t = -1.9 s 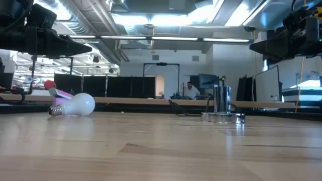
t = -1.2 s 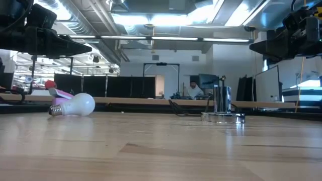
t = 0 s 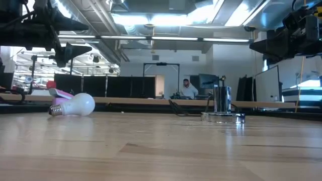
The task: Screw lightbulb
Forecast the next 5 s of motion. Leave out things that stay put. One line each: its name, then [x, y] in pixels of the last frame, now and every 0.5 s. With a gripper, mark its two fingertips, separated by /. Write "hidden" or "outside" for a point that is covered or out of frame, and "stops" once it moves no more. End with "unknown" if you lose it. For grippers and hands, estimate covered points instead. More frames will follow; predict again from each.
white lightbulb: [74, 105] [74, 105] [74, 105] [74, 105] [74, 105] [75, 105] [91, 86] [118, 55] [144, 23] [180, 1] [189, 1]
robot's left gripper: [93, 50]/[90, 30] [92, 52]/[90, 34] [95, 41]/[97, 24] [66, 79]/[74, 71] [66, 99]/[72, 97] [69, 111]/[76, 110] [75, 111]/[78, 111] [92, 97]/[95, 95] [147, 33]/[150, 26] [179, 2]/outside [192, 3]/outside
robot's right gripper: [250, 48]/[250, 48] [251, 46]/[251, 46] [248, 50]/[248, 50] [248, 50]/[248, 50] [248, 50]/[248, 50] [248, 50]/[248, 50] [248, 50]/[248, 50] [248, 50]/[248, 50] [248, 53]/[248, 53] [243, 29]/[243, 29] [221, 31]/[218, 38]

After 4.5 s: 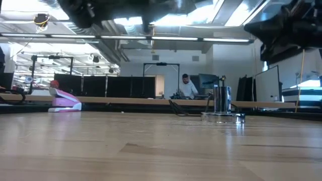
white lightbulb: [180, 1] [189, 1] [206, 22] [213, 19] [212, 17] [211, 19] [210, 21] [207, 27] [203, 33] [203, 41] [203, 41]
robot's left gripper: [179, 2]/outside [192, 3]/outside [210, 30]/[215, 21] [216, 29]/[221, 20] [216, 28]/[220, 18] [216, 29]/[220, 19] [208, 44]/[216, 31] [183, 21]/[189, 6] [199, 24]/[204, 10] [203, 37]/[208, 24] [203, 37]/[208, 26]
robot's right gripper: [243, 29]/[243, 29] [221, 31]/[218, 38] [210, 41]/[206, 48] [209, 33]/[205, 41] [207, 29]/[204, 36] [207, 33]/[205, 38] [206, 34]/[204, 39] [204, 55]/[202, 58] [203, 53]/[202, 57] [205, 57]/[203, 61] [206, 58]/[204, 61]

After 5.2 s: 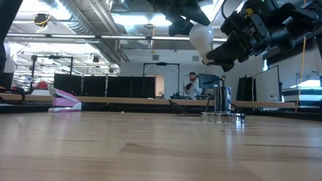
white lightbulb: [203, 41] [203, 41] [203, 41] [203, 41] [203, 41] [203, 42] [202, 43] [201, 43] [195, 42] [188, 43] [186, 54]
robot's left gripper: [203, 37]/[208, 26] [195, 6]/outside [191, 8]/outside [190, 13]/outside [194, 37]/[205, 18] [197, 52]/[208, 34] [200, 50]/[211, 33] [202, 48]/[209, 37] [193, 41]/[199, 32] [188, 43]/[195, 35] [186, 54]/[193, 48]
robot's right gripper: [206, 58]/[204, 62] [207, 59]/[204, 63] [207, 59]/[205, 63] [207, 60]/[205, 64] [207, 59]/[204, 63] [206, 60]/[204, 63] [207, 60]/[205, 63] [207, 59]/[205, 64] [243, 67]/[236, 76] [239, 99]/[235, 101] [227, 107]/[223, 107]

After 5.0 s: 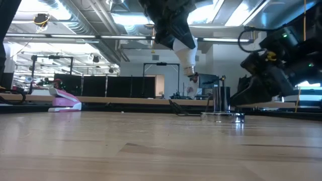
white lightbulb: [186, 54] [184, 47] [181, 44] [180, 44] [181, 43] [187, 43] [196, 48] [197, 52] [201, 41] [204, 36] [198, 47]
chrome lamp base with socket: [222, 107] [219, 107] [219, 107] [220, 107] [220, 105] [216, 99] [211, 93] [207, 87] [212, 77] [216, 74] [207, 86]
robot's left gripper: [186, 54]/[193, 48] [185, 48]/[191, 41] [182, 44]/[188, 36] [180, 45]/[186, 38] [181, 45]/[187, 37] [189, 43]/[197, 33] [193, 53]/[205, 42] [193, 57]/[205, 47] [201, 50]/[208, 36] [210, 40]/[211, 24] [196, 55]/[201, 44]
robot's right gripper: [227, 107]/[223, 107] [204, 109]/[202, 110] [202, 96]/[200, 97] [226, 107]/[221, 106] [217, 112]/[214, 111] [211, 92]/[209, 95] [205, 95]/[204, 95] [204, 91]/[202, 92] [210, 76]/[204, 82] [218, 66]/[208, 74] [195, 91]/[192, 92]

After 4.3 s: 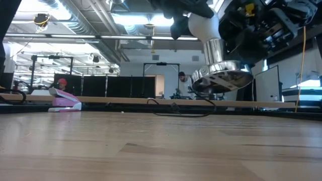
white lightbulb: [206, 31] [200, 42] [195, 53] [189, 64] [189, 64] [189, 64] [189, 64] [186, 64] [180, 65] [177, 66] [175, 64]
chrome lamp base with socket: [220, 69] [211, 81] [202, 93] [193, 106] [192, 105] [191, 105] [190, 105] [188, 105] [182, 106] [179, 106] [179, 104]
robot's left gripper: [207, 43]/[210, 27] [201, 50]/[205, 37] [189, 65]/[194, 55] [188, 71]/[194, 62] [190, 70]/[196, 60] [190, 70]/[196, 60] [189, 70]/[195, 60] [186, 69]/[193, 61] [176, 69]/[189, 61] [172, 71]/[189, 64] [170, 69]/[185, 62]
robot's right gripper: [219, 64]/[209, 73] [204, 80]/[199, 83] [187, 104]/[185, 103] [193, 103]/[188, 102] [198, 99]/[194, 98] [191, 114]/[186, 112] [184, 116]/[183, 114] [184, 117]/[183, 115] [178, 116]/[179, 115] [174, 117]/[176, 115] [175, 108]/[177, 107]

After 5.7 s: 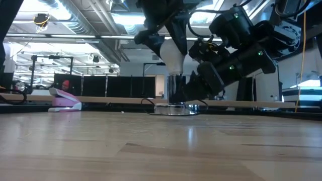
white lightbulb: [174, 58] [172, 60] [173, 60] [172, 60] [170, 53] [170, 43] [173, 44] [171, 41] [173, 36] [174, 47] [175, 51]
chrome lamp base with socket: [177, 98] [172, 106] [171, 106] [170, 106] [176, 99] [183, 90] [177, 84] [176, 81] [175, 76] [180, 85] [182, 90]
robot's left gripper: [169, 63]/[183, 56] [169, 64]/[183, 57] [169, 64]/[184, 57] [168, 63]/[183, 56] [169, 49]/[182, 41] [170, 45]/[182, 37] [168, 52]/[182, 45] [170, 49]/[183, 41] [169, 44]/[181, 35] [169, 58]/[181, 49] [172, 61]/[180, 53]
robot's right gripper: [170, 102]/[172, 101] [176, 95]/[180, 95] [164, 110]/[168, 108] [160, 115]/[164, 112] [169, 106]/[171, 104] [173, 96]/[174, 96] [168, 88]/[169, 90] [165, 81]/[166, 83] [164, 74]/[165, 78] [169, 87]/[170, 89] [170, 87]/[169, 89]

